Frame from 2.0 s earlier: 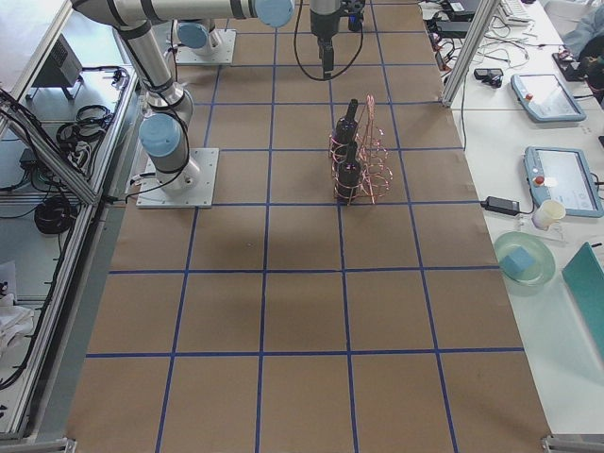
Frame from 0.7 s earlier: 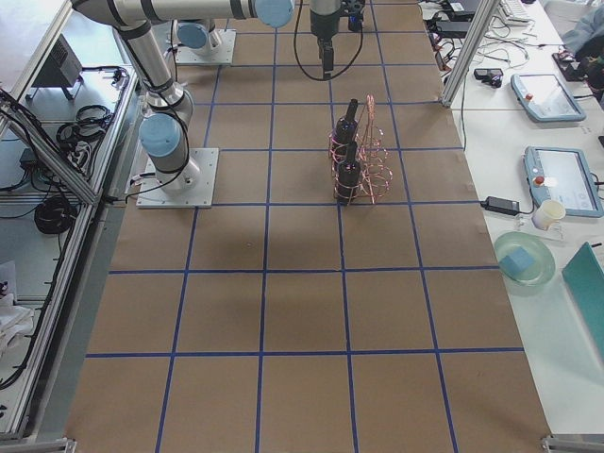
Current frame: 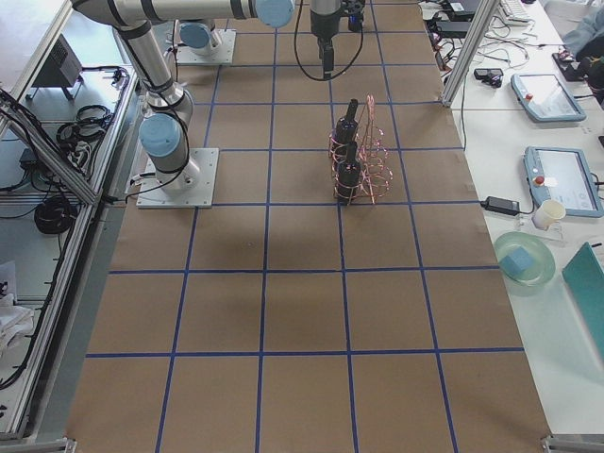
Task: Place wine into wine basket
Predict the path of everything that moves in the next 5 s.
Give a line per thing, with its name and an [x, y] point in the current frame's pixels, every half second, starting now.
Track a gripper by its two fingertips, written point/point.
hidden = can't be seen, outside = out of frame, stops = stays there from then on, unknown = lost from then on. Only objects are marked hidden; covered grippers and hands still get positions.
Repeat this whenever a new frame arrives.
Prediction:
dark wine bottle: hidden hidden hidden hidden hidden hidden hidden hidden hidden [350, 19] [330, 41]
robot's left gripper: outside outside outside outside outside outside outside outside outside outside [335, 13]/[334, 17]

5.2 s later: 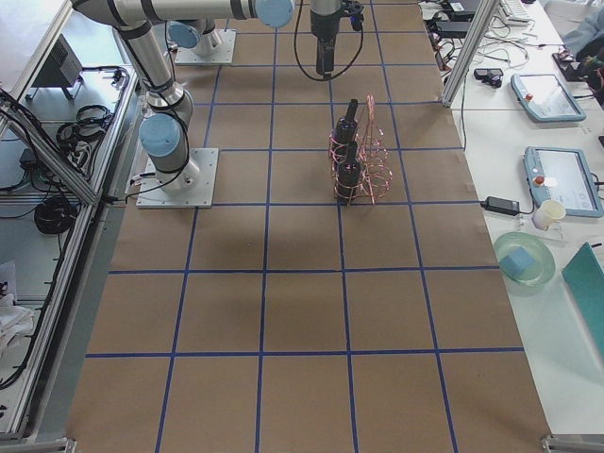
dark wine bottle: [324, 48] [318, 57] [312, 65] [306, 72] stops
robot's left gripper: [329, 21]/[328, 25] [319, 38]/[317, 43] [313, 45]/[312, 49] [309, 49]/[307, 53] [308, 50]/[305, 54] [308, 50]/[306, 55] [316, 30]/[312, 42] outside/[334, 3] outside outside outside
robot's right gripper: [324, 61]/[327, 80] [324, 61]/[327, 80] [324, 61]/[327, 80] [324, 61]/[327, 80] [324, 61]/[327, 80] [324, 61]/[327, 80] [324, 61]/[327, 80] [327, 58]/[331, 77] [335, 56]/[338, 76] [330, 37]/[330, 54] [317, 35]/[315, 51]

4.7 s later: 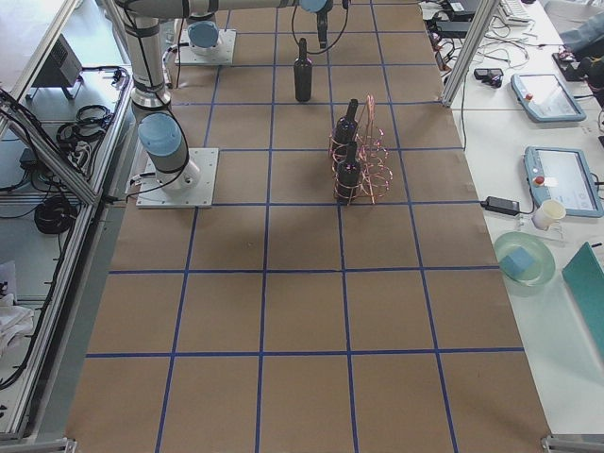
dark wine bottle: [303, 74] [303, 74] [303, 74] [303, 73] [303, 72] [307, 75] [311, 79] [316, 89] [324, 110] [338, 120] [345, 124]
robot's right gripper: [323, 33]/[323, 50] [311, 41]/[309, 56] [305, 47]/[303, 61] [303, 50]/[302, 60] [304, 51]/[304, 57] [306, 47]/[305, 53] [310, 41]/[309, 47] [319, 63]/[318, 70] [324, 83]/[324, 90] [341, 92]/[341, 99] [351, 99]/[351, 106]

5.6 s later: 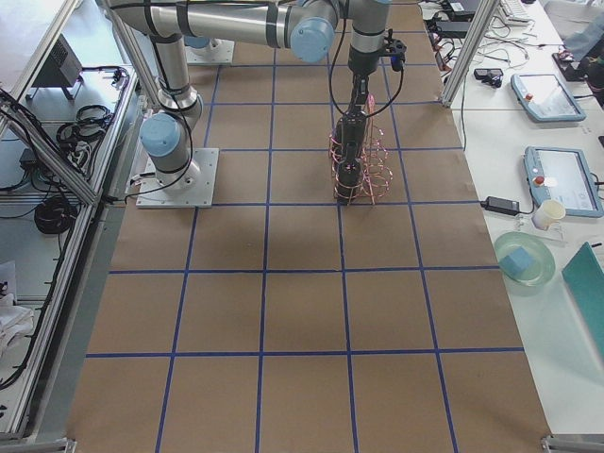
dark wine bottle: [353, 129] [352, 132] [352, 135] [351, 140] [350, 145] [349, 148] stops
robot's right gripper: [356, 103]/[357, 111] [357, 106]/[358, 113] [358, 110]/[358, 118] [357, 117]/[358, 124] [356, 120]/[357, 128] [355, 124]/[356, 131] [357, 124]/[358, 136] [355, 101]/[357, 123] [332, 52]/[333, 71] [320, 41]/[321, 58] [324, 48]/[325, 66]

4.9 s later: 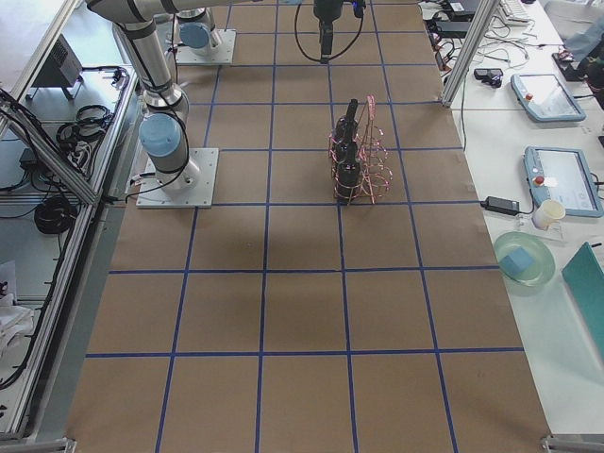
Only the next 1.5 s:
robot's right gripper: [323, 45]/[324, 64] [325, 54]/[325, 73] stops

